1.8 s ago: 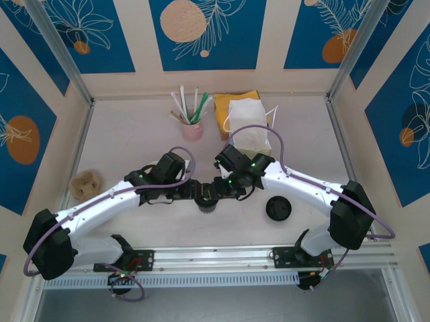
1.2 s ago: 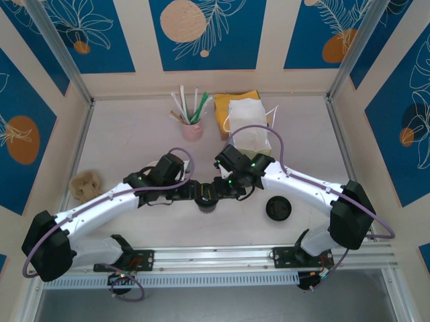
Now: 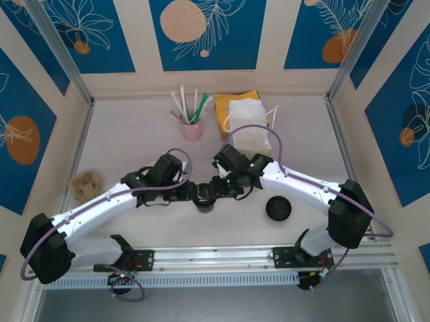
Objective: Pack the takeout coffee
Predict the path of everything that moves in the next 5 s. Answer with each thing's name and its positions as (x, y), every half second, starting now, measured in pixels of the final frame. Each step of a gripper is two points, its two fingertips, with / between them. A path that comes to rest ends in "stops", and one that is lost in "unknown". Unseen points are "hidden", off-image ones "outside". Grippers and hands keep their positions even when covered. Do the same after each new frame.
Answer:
robot's right gripper: (212, 195)/(219, 194) (212, 195)/(220, 195) (211, 195)/(219, 194) (211, 194)/(219, 194) (211, 194)/(219, 194) (212, 194)/(220, 193) (209, 191)/(219, 190) (206, 187)/(215, 186) stops

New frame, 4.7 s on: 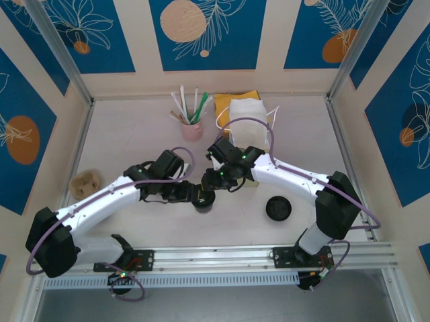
robot's left gripper: (189, 199)/(196, 199) (189, 197)/(197, 196) (189, 197)/(198, 196) (190, 196)/(197, 196) (191, 198)/(197, 197) (190, 197)/(197, 197) (190, 198)/(197, 197) (190, 198)/(197, 198) (190, 190)/(197, 190) stops
robot's right gripper: (206, 187)/(213, 187) (204, 183)/(213, 182) (208, 193)/(219, 192) (210, 198)/(220, 197) (210, 199)/(218, 198) stops

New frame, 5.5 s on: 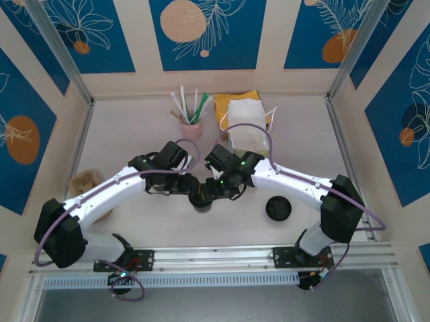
robot's left gripper: (190, 190)/(196, 190) (189, 183)/(198, 184) (178, 168)/(201, 169) (171, 159)/(195, 161) (158, 157)/(183, 159) (124, 165)/(151, 160) (100, 179)/(126, 168) (83, 191)/(102, 177) (97, 201)/(110, 187) (109, 196)/(120, 182) (107, 191)/(117, 178)
robot's right gripper: (208, 197)/(217, 196) (207, 194)/(218, 191) (211, 178)/(228, 175) (236, 150)/(261, 152) (247, 144)/(273, 150) (217, 146)/(244, 146) (207, 139)/(234, 137) (194, 145)/(221, 136) (183, 148)/(209, 136) stops

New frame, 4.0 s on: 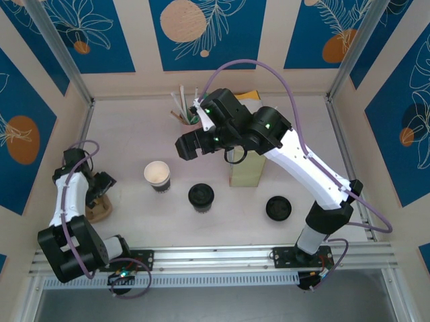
brown cardboard cup carrier: (91, 197) (95, 195) (98, 194) stops
robot's left gripper: (97, 201)/(110, 187) (109, 195)/(120, 181) (106, 191)/(117, 178) (90, 204)/(96, 195) (95, 214)/(100, 204) (99, 210)/(103, 201) (98, 207)/(102, 198) (91, 201)/(97, 193) (92, 195)/(99, 187) (96, 196)/(104, 186) (95, 196)/(104, 186)
robot's right gripper: (183, 148)/(208, 136) (183, 148)/(208, 136) (182, 148)/(207, 137) (177, 152)/(201, 140) (171, 149)/(194, 137) (172, 149)/(195, 137) (171, 150)/(194, 139) (172, 150)/(195, 139) (173, 150)/(195, 139) (172, 150)/(195, 139) (177, 153)/(199, 142)

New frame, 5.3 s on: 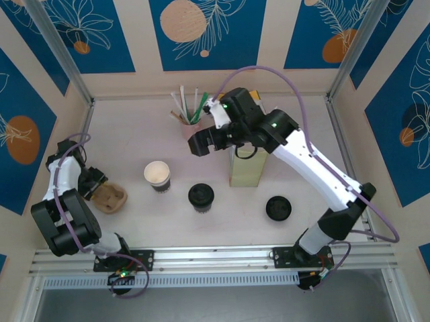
brown cardboard cup carrier: (101, 192) (101, 192) (100, 192) (99, 191) (97, 191) (103, 190) (117, 181) (122, 166) (131, 155) (149, 149) (158, 147)
robot's left gripper: (94, 195)/(103, 186) (95, 198)/(104, 188) (97, 199)/(105, 190) (98, 197)/(103, 192) (95, 195)/(100, 190) (100, 194)/(105, 189) (116, 185)/(122, 181) (120, 169)/(126, 165) (129, 159)/(135, 155) (146, 153)/(152, 150) (156, 150)/(163, 148)
robot's right gripper: (192, 146)/(215, 136) (200, 139)/(222, 131) (200, 139)/(223, 131) (201, 140)/(223, 132) (201, 142)/(223, 134) (192, 148)/(213, 140) (160, 158)/(178, 149) (143, 155)/(159, 149) (153, 145)/(164, 144) (163, 153)/(173, 153) (172, 148)/(180, 149)

